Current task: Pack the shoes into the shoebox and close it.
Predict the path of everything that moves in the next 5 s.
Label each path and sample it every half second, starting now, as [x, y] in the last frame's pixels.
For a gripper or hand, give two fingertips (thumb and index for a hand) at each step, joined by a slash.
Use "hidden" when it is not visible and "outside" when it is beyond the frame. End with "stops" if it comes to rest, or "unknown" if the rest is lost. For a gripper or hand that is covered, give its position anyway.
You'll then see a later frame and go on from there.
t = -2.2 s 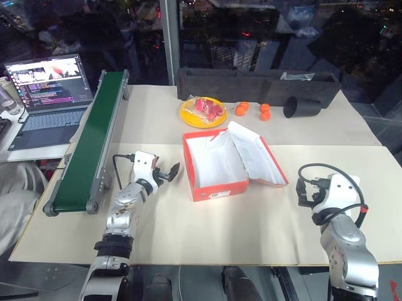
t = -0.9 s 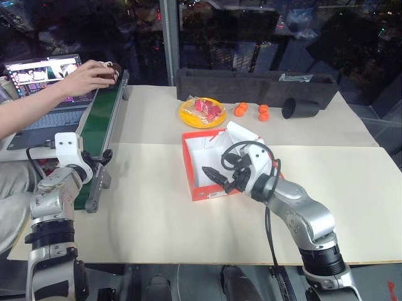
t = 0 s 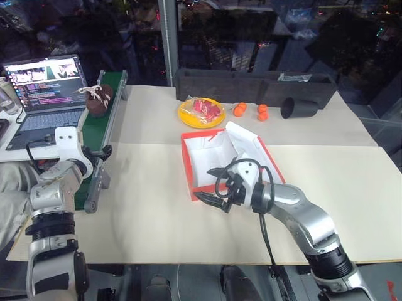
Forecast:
brown shoe with white laces: [99, 100] [93, 118] [88, 136] [96, 129] [133, 123] [176, 119] [201, 125] [208, 127] [232, 129] [232, 144] [231, 160]
red shoebox with hinged lid: [230, 162] [230, 162] [231, 162] [236, 162] [234, 162] [230, 161] [229, 160] [229, 160] [230, 160] [234, 160] [238, 160]
left gripper: [75, 145]/[110, 146] [66, 132]/[100, 134] [71, 142]/[97, 146] [82, 136]/[106, 141] [118, 131]/[142, 138] [161, 128]/[184, 136] [186, 131]/[209, 141] [189, 135]/[212, 147] [182, 142]/[203, 156] [186, 149]/[205, 166] [191, 156]/[208, 175]
right gripper: [193, 193]/[207, 171] [195, 193]/[210, 172] [197, 190]/[212, 171] [200, 185]/[217, 167] [206, 158]/[219, 153] [211, 127]/[220, 136] [214, 107]/[218, 122] [219, 112]/[222, 124] [242, 117]/[243, 126] [234, 133]/[237, 141] [226, 149]/[230, 157]

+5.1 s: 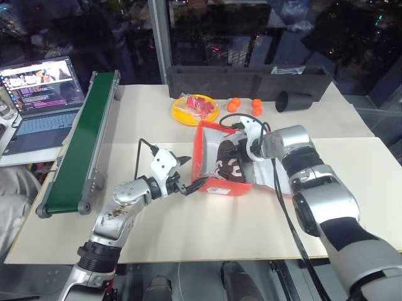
brown shoe with white laces: hidden hidden hidden [99, 88] [95, 104] [91, 120] [87, 131] [88, 132] [109, 142] [121, 152] [121, 157]
red shoebox with hinged lid: [239, 160] [241, 159] [241, 158] [242, 158] stops
left gripper: [192, 157]/[209, 177] [155, 154]/[177, 168] [109, 151]/[138, 157] [76, 150]/[110, 152] [71, 142]/[105, 145] [67, 134]/[100, 139] [72, 141]/[98, 145] [77, 143]/[101, 147] [94, 120]/[115, 121] [110, 136]/[135, 139] [112, 151]/[141, 158]
right gripper: [225, 152]/[229, 160] [213, 163]/[220, 161] [199, 177]/[210, 163] [187, 185]/[200, 163] [185, 182]/[199, 160] [183, 178]/[199, 157] [185, 174]/[203, 154] [188, 170]/[207, 150] [200, 141]/[220, 129] [208, 129]/[229, 124] [210, 135]/[232, 130]
human hand: outside outside outside [9, 106]/[20, 112] [15, 134]/[25, 140] [21, 162]/[30, 168] [44, 150]/[53, 153] [55, 148]/[62, 152] [31, 145]/[37, 149] [24, 153]/[28, 157] [29, 160]/[33, 164]

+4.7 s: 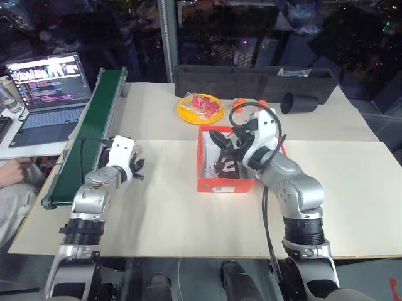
brown shoe with white laces: [122, 157] [121, 157] [122, 155] [123, 154] [124, 152] [140, 150] [162, 147] [180, 145] [177, 141] [174, 136] [172, 128]
left gripper: [115, 154]/[143, 161] [111, 149]/[140, 157] [112, 150]/[140, 161] [113, 151]/[139, 165] [113, 154]/[138, 169] [129, 155]/[148, 164] [152, 155]/[162, 155] [170, 155]/[174, 148] [165, 150]/[169, 143] [162, 145]/[165, 138] [165, 141]/[169, 134]
right gripper: [209, 131]/[231, 127] [210, 137]/[232, 132] [211, 136]/[233, 132] [212, 134]/[234, 132] [213, 133]/[235, 132] [210, 132]/[229, 136] [206, 131]/[221, 141] [200, 129]/[212, 145] [195, 139]/[207, 154] [189, 134]/[199, 152] [186, 107]/[192, 130]
human hand: [28, 159]/[31, 164] [30, 161]/[35, 165] [32, 160]/[37, 164] [35, 159]/[39, 163] [36, 158]/[41, 162] [36, 159]/[40, 163] [36, 159]/[40, 164] [35, 160]/[40, 164] [33, 161]/[38, 165] [34, 160]/[38, 164] [36, 159]/[40, 163]

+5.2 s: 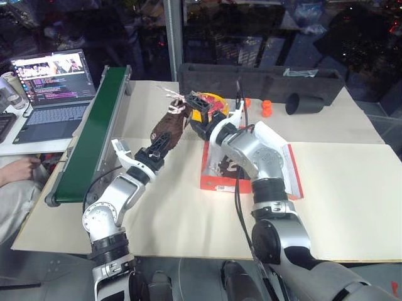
brown shoe with white laces: [232, 161] [232, 161] [232, 161] [232, 161] [230, 160] [230, 162] hidden hidden hidden [244, 161] [247, 158]
brown shoe with white laces: [171, 124] [173, 126] [176, 123] [187, 116] [223, 117] [222, 152] [219, 154] [232, 155] [232, 152] [227, 149] [228, 145]
left gripper: [166, 140]/[170, 132] [170, 140]/[173, 133] [172, 146]/[178, 136] [173, 151]/[184, 144] [172, 147]/[188, 161] [174, 136]/[187, 158] [180, 141]/[192, 164] [184, 142]/[196, 165] [187, 143]/[200, 166] [189, 143]/[202, 166] [191, 141]/[203, 165]
right gripper: [185, 96]/[189, 121] [176, 115]/[183, 136] [177, 119]/[184, 133] [189, 117]/[194, 126] [225, 118]/[228, 126] [224, 149]/[227, 157] [221, 150]/[224, 157] [234, 151]/[236, 158] [233, 149]/[236, 156] [228, 145]/[231, 152] [233, 136]/[236, 144]
human hand: [36, 158]/[41, 162] [36, 158]/[41, 162] [36, 158]/[41, 162] [36, 158]/[40, 163] [35, 159]/[39, 163] [34, 161]/[38, 165] [37, 162]/[42, 166] [46, 157]/[51, 162] [46, 156]/[50, 161] [42, 158]/[46, 162] [42, 156]/[46, 160]

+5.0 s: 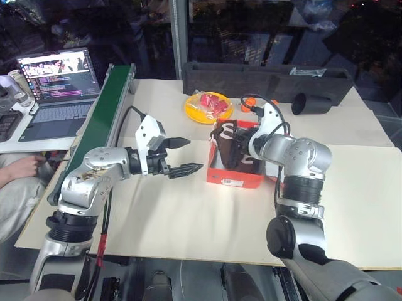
brown shoe with white laces: [247, 158] [249, 160] [255, 162] [254, 160] [254, 158] [253, 161] hidden hidden [249, 160] [249, 160] [245, 159]
brown shoe with white laces: [228, 145] [232, 149] [238, 154] [237, 153] [236, 153] [234, 157] [228, 160] [226, 162] [234, 162] [234, 161] [231, 160]
red shoebox with hinged lid: [251, 155] [254, 157] [262, 160] [261, 159] [260, 159] [258, 159] [254, 159] [252, 159] [259, 159] [259, 158] [258, 155]
right gripper: [233, 136]/[236, 144] [237, 144]/[240, 152] [244, 153]/[247, 161] [246, 139]/[249, 151] [245, 132]/[250, 130] [236, 143]/[240, 141] [224, 149]/[228, 146] [221, 143]/[224, 140] [274, 165]/[278, 162] [289, 193]/[292, 189] [301, 179]/[304, 176]
human hand: [42, 156]/[46, 160] [45, 154]/[50, 159] [51, 151]/[55, 156] [50, 151]/[54, 156] [48, 152]/[52, 157] [47, 153]/[52, 157] [47, 154]/[51, 159] [47, 154]/[52, 159] [53, 150]/[58, 155] [54, 150]/[58, 155] [49, 153]/[54, 157]

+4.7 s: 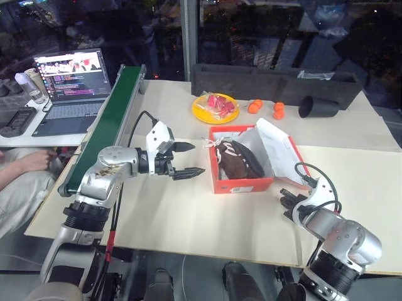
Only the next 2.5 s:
red shoebox with hinged lid: [257, 157] [259, 154] [242, 155] [237, 156] [232, 161] [242, 159]
left gripper: [195, 147]/[205, 170] [195, 142]/[206, 166] [195, 141]/[206, 164] [192, 141]/[203, 164] [187, 141]/[200, 165] [178, 137]/[194, 157]
right gripper: [280, 193]/[283, 189] [315, 169]/[319, 167] [254, 158]/[257, 154] [215, 139]/[218, 135] [209, 155]/[211, 151] [234, 121]/[237, 117]

